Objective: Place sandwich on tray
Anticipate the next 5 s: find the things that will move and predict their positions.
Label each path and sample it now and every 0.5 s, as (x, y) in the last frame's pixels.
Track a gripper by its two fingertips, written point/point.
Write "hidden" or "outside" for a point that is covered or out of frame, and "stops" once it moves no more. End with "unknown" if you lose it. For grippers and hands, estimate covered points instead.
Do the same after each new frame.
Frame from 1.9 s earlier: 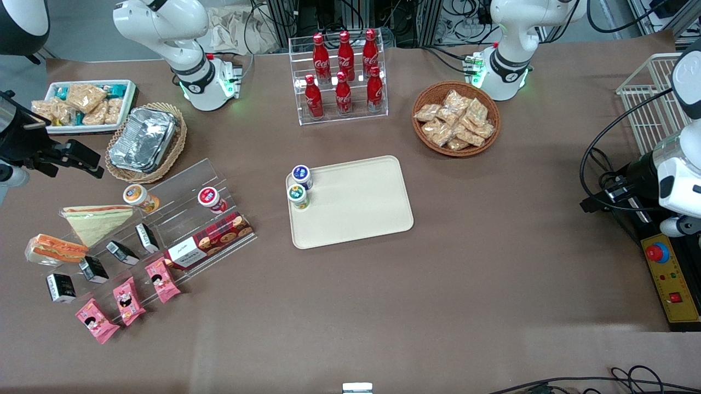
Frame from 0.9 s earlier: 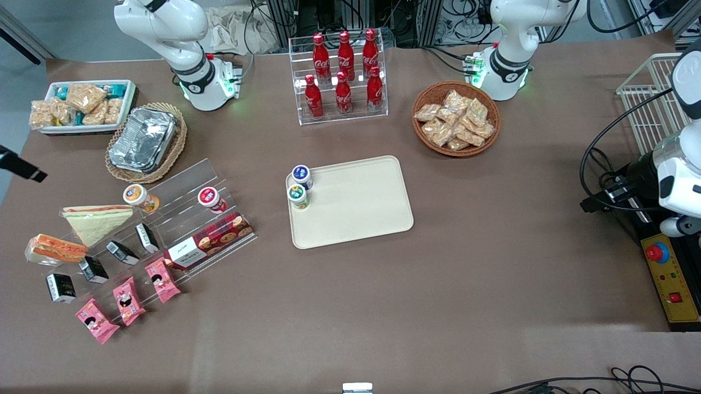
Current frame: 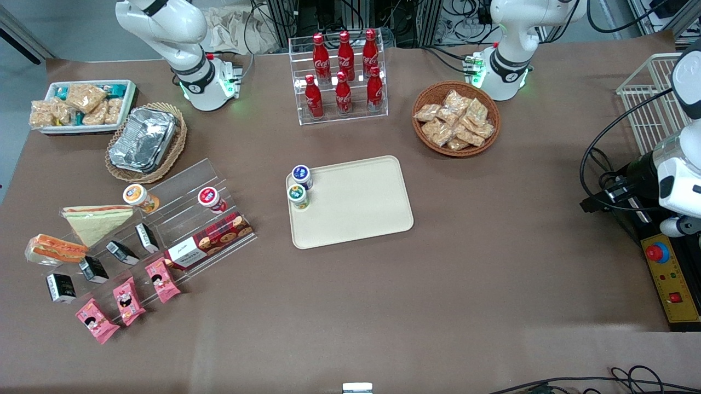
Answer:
wrapped sandwich with orange filling: (56, 251) (56, 251) (56, 251) (56, 251) (56, 251) (56, 251) (56, 252) (40, 253) (41, 250) (116, 250) (222, 233)
gripper: outside (15, 211)/outside (28, 219)/(9, 253) (39, 227)/(19, 260) (48, 234)/(29, 266) (62, 237)/(47, 266) (62, 247)/(57, 261) (43, 250)/(39, 260) (42, 247)/(39, 255) (112, 248)/(110, 257) (221, 229)/(219, 238)

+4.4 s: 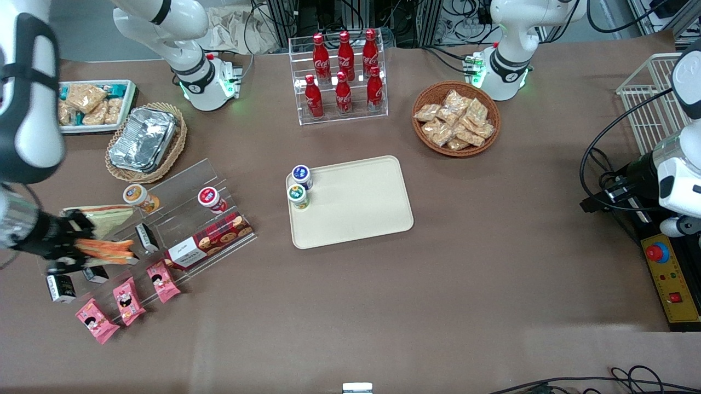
wrapped sandwich with orange filling: (102, 253) (210, 234) (273, 228) (324, 220) (347, 217) (351, 220) stops
gripper: (100, 249)/(97, 258) (207, 231)/(206, 240) (286, 224)/(284, 232) (334, 216)/(333, 223) (359, 212)/(359, 219) (359, 219)/(359, 225) (359, 212)/(361, 229) (356, 205)/(359, 230) (349, 193)/(351, 221) (300, 190)/(306, 222) (211, 192)/(230, 222)

